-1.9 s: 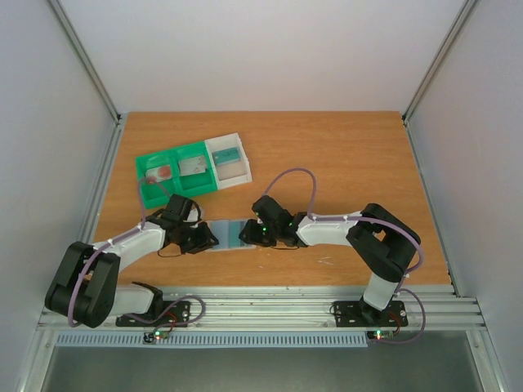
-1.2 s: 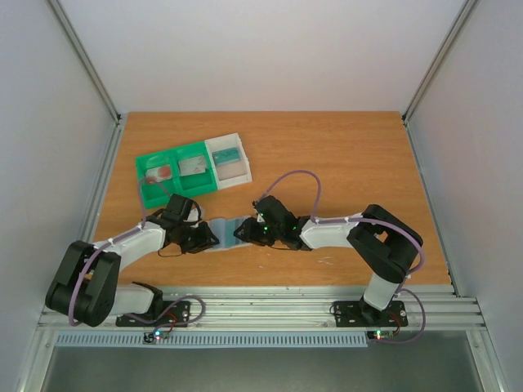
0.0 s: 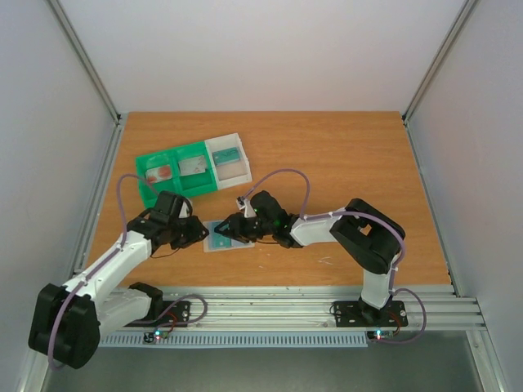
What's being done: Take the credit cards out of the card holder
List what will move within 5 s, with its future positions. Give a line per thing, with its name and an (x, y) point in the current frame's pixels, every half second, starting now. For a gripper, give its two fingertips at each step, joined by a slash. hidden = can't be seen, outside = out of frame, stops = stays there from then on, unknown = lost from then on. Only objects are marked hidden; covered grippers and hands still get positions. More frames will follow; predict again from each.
teal credit card: (220, 235) (220, 235) (220, 235) (222, 234) (226, 234) (234, 230) (234, 226) (233, 221) (234, 222) (232, 237) (230, 247)
robot's left gripper: (202, 235)/(209, 232) (213, 236)/(216, 235) (214, 242)/(217, 240) (214, 242)/(217, 241) (214, 242)/(217, 241) (213, 241)/(220, 238) (216, 226)/(224, 220) (222, 216)/(222, 216) (226, 221)/(226, 221) (224, 235)/(224, 235) (223, 244)/(223, 244)
robot's right gripper: (216, 232)/(222, 231) (228, 233)/(232, 231) (226, 230)/(231, 229) (226, 233)/(230, 232) (230, 231)/(230, 231) (239, 228)/(239, 228) (239, 221)/(239, 221) (238, 216)/(238, 216) (246, 225)/(249, 221) (252, 237)/(256, 230) (241, 248)/(242, 243)

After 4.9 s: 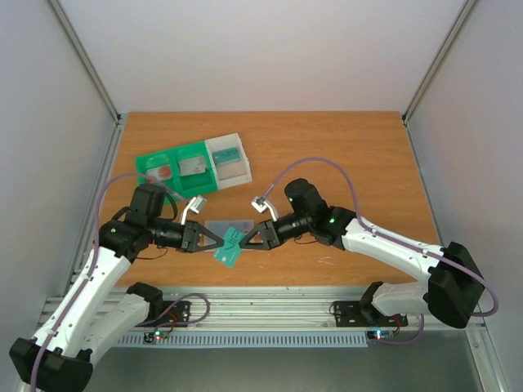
teal credit card: (230, 247) (230, 249) (229, 250) (227, 227) (237, 193) (233, 167) (226, 157) (222, 154) (222, 153) (225, 157) (226, 157)
robot's left gripper: (223, 243)/(223, 243) (222, 245)/(222, 245) (222, 246)/(222, 246) (200, 234)/(219, 234) (172, 224)/(201, 223) stops
robot's right gripper: (242, 248)/(244, 242) (241, 248)/(242, 242) (244, 244)/(244, 244) (241, 232)/(241, 232) (244, 189)/(244, 189) (240, 168)/(240, 168) (232, 150)/(232, 150) (228, 150)/(228, 150) (228, 147)/(229, 147) (230, 150)/(235, 149) (238, 161)/(244, 160)

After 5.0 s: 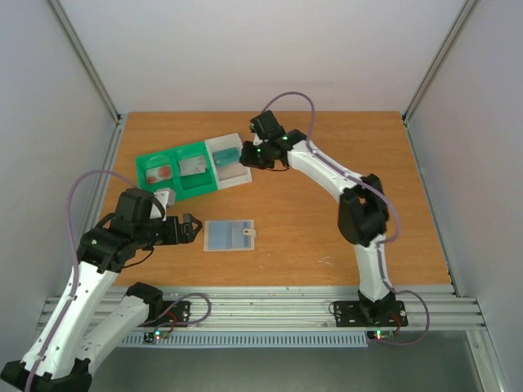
robot's left gripper: (174, 227)/(202, 225) (193, 229)/(212, 224) (201, 235)/(216, 229) (203, 237)/(215, 232) (211, 238)/(216, 236) (214, 240)/(220, 237) stops
robot's right gripper: (240, 162)/(246, 161) (255, 192)/(262, 189) (246, 231)/(254, 227) (246, 235)/(253, 232) (244, 238)/(251, 235) (248, 237)/(255, 234) (246, 240)/(253, 237) (244, 240)/(251, 236) (242, 237)/(249, 234) (241, 238)/(249, 235) (233, 237)/(239, 234)

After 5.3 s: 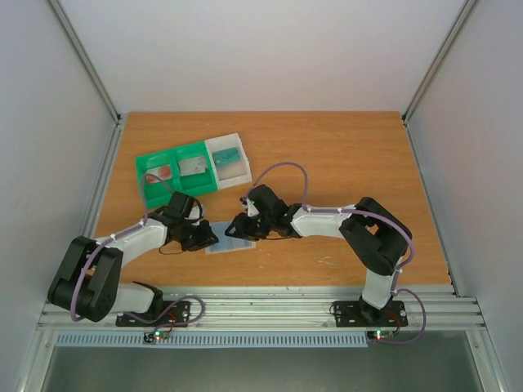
robot's right gripper: (227, 236)/(233, 233) (232, 235)/(239, 233) (243, 240)/(252, 237) (241, 240)/(248, 237) (235, 239)/(242, 236) (227, 237)/(234, 234) (223, 236)/(229, 234) (233, 236)/(237, 234) (233, 234)/(236, 233) stops

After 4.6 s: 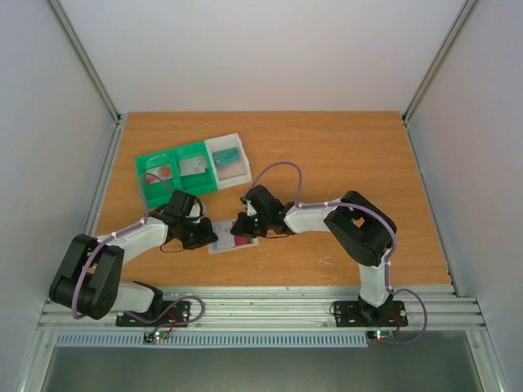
white patterned credit card: (225, 235) (227, 235) (228, 235) (228, 235) (238, 229) (242, 222) (232, 214) (230, 214) (233, 220) (232, 234) (229, 238)
robot's left gripper: (218, 239)/(219, 238) (218, 240)/(219, 239) (217, 240)/(219, 239) (217, 240)/(219, 239) (214, 235)/(222, 232) (215, 224)/(226, 217) (220, 219)/(225, 211) (224, 213)/(224, 213) (228, 219)/(228, 219) (227, 232)/(227, 232) (226, 237)/(226, 237)
robot's right gripper: (232, 232)/(233, 232) (236, 232)/(236, 232) (233, 233)/(236, 232) (236, 232)/(236, 232) (244, 226)/(244, 226) (249, 218)/(249, 218) (241, 213)/(241, 213) (237, 215)/(239, 214) (253, 221)/(259, 212) (251, 232)/(255, 224) (242, 230)/(242, 230)

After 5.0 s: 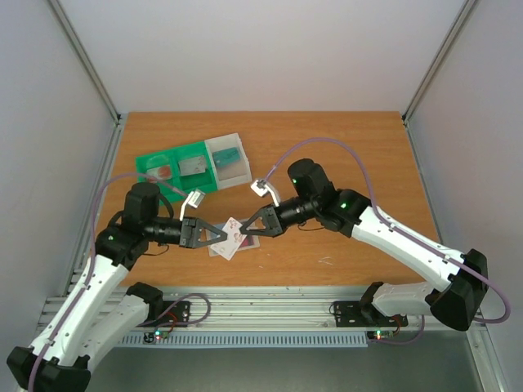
white patterned credit card: (229, 238) (231, 218) (233, 198) (231, 184) (226, 182) (224, 184) (219, 187) (199, 182) (193, 173) (192, 166) (193, 165)
robot's left gripper: (225, 237)/(226, 237) (208, 216)/(220, 216) (196, 209)/(208, 202) (204, 203)/(209, 193) (211, 201)/(213, 193) (214, 195)/(214, 195) (212, 196)/(212, 196) (191, 188)/(191, 188) (183, 174)/(183, 174) (189, 166)/(189, 166) (193, 164)/(193, 164)
robot's right gripper: (242, 230)/(242, 230) (243, 215)/(243, 215) (248, 199)/(248, 199) (244, 184)/(244, 184) (239, 184)/(239, 184) (239, 188)/(239, 188) (242, 203)/(254, 200) (249, 218)/(266, 212) (245, 221)/(263, 213) (243, 222)/(261, 213) (244, 217)/(265, 204)

